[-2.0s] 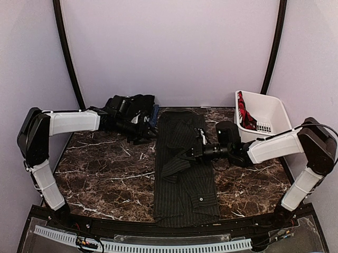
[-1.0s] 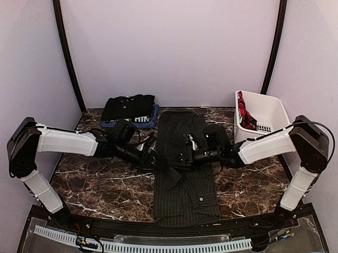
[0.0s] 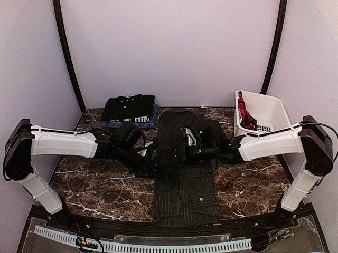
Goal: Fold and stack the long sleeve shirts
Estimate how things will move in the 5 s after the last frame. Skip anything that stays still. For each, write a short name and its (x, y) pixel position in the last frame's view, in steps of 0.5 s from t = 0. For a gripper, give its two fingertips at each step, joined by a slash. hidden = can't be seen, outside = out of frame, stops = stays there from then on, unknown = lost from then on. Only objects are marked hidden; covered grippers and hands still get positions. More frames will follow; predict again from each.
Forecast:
robot's left gripper: (156, 177)/(165, 175) (161, 175)/(169, 174) (165, 175)/(166, 175) (168, 173)/(169, 173) (169, 169)/(170, 169) (168, 174)/(168, 174) (159, 195)/(160, 195) stops
robot's right gripper: (165, 157)/(172, 159) (184, 166)/(189, 165) (179, 185)/(185, 183) (175, 186)/(181, 185) (174, 184)/(174, 184) (188, 173)/(188, 173) (186, 191)/(190, 189) (179, 189)/(184, 187) (181, 189)/(190, 187) (179, 183)/(186, 183) (183, 183)/(183, 183)

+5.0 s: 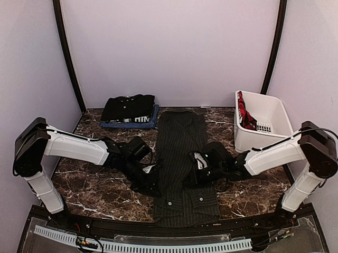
robot's left gripper: (160, 197)/(161, 197) (162, 197)/(163, 197) (153, 194)/(162, 193) (154, 155)/(162, 154) (172, 140)/(177, 138) (166, 142)/(170, 140) (166, 137)/(170, 136) (165, 133)/(169, 131) (167, 123)/(171, 122) (165, 116)/(168, 115) (163, 115)/(166, 113)
robot's right gripper: (183, 183)/(183, 183) (189, 177)/(189, 177) (189, 172)/(193, 172) (186, 138)/(191, 138) (185, 128)/(188, 129) (178, 128)/(181, 128) (179, 128)/(182, 129) (181, 122)/(184, 124) (183, 131)/(186, 132) (185, 139)/(188, 140) (185, 139)/(188, 140)

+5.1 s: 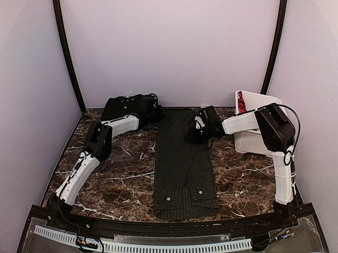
robot's left gripper: (164, 113)/(167, 111) (167, 99)/(170, 97) (168, 124)/(170, 123) (165, 145)/(166, 144) (162, 135)/(163, 134) (160, 134)/(163, 133) (147, 168)/(151, 168) (143, 189)/(147, 188) (148, 194)/(153, 192) (152, 195)/(157, 194) (156, 196)/(157, 196)
robot's right gripper: (185, 139)/(189, 140) (186, 136)/(190, 137) (189, 139)/(193, 140) (189, 146)/(193, 146) (185, 137)/(190, 138) (189, 125)/(197, 126) (197, 155)/(205, 154) (210, 184)/(218, 183) (210, 187)/(217, 187) (208, 189)/(214, 189) (210, 191)/(210, 191)

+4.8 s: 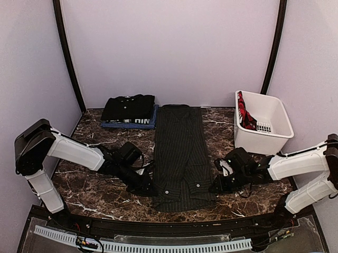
dark pinstriped long sleeve shirt: (182, 160) (181, 159) (181, 155) (181, 146) (180, 141) (177, 150) (178, 152) (180, 150) (182, 147) (182, 144) (184, 141)
robot's left gripper: (154, 196)/(157, 195) (157, 194)/(157, 194) (158, 178)/(158, 178) (160, 158)/(160, 158) (162, 146)/(162, 145) (157, 158)/(157, 158) (155, 162)/(155, 162) (160, 151)/(160, 151) (161, 149)/(162, 148) (160, 146)/(160, 146) (158, 144)/(163, 136)
robot's right gripper: (209, 190)/(212, 190) (209, 188)/(209, 188) (203, 172)/(203, 172) (199, 147)/(199, 147) (195, 141)/(195, 141) (192, 156)/(192, 156) (194, 161)/(194, 161) (199, 157)/(199, 157) (204, 151)/(204, 151) (202, 146)/(202, 146) (198, 138)/(208, 140)

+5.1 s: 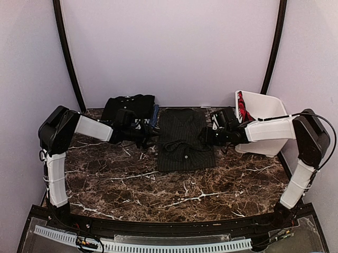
robot's left gripper: (157, 143)/(162, 134) (155, 141)/(160, 135) (170, 157)/(175, 156) (176, 156)/(182, 155) (164, 123)/(170, 121) (158, 130)/(164, 128) (173, 143)/(177, 142) (177, 149)/(180, 148) (177, 150)/(181, 149) (182, 150)/(185, 149) (186, 151)/(190, 151)
robot's right gripper: (199, 137)/(209, 139) (198, 137)/(213, 140) (198, 134)/(213, 137) (198, 132)/(213, 137) (201, 137)/(215, 139) (210, 155)/(218, 154) (208, 156)/(211, 156) (203, 148)/(203, 148) (195, 142)/(196, 142) (189, 127)/(190, 127) (201, 133)/(203, 133)

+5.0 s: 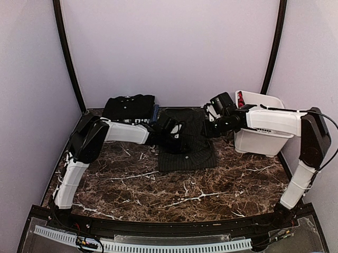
dark pinstriped long sleeve shirt: (185, 141) (175, 154) stops
robot's left gripper: (186, 152)/(190, 151) (172, 167)/(176, 167) (163, 154)/(169, 154) (148, 148)/(154, 147) (151, 150)/(157, 149) (154, 148)/(156, 148) (153, 145)/(154, 145) (149, 148)/(157, 147) (155, 148)/(156, 148) (153, 138)/(153, 138) (150, 145)/(152, 144)
robot's right gripper: (201, 134)/(203, 134) (202, 148)/(206, 148) (192, 164)/(199, 162) (192, 164)/(199, 161) (190, 166)/(197, 164) (192, 162)/(192, 162) (200, 151)/(200, 151) (198, 151)/(198, 151) (198, 150)/(198, 150) (201, 150)/(201, 150) (200, 149)/(206, 149)

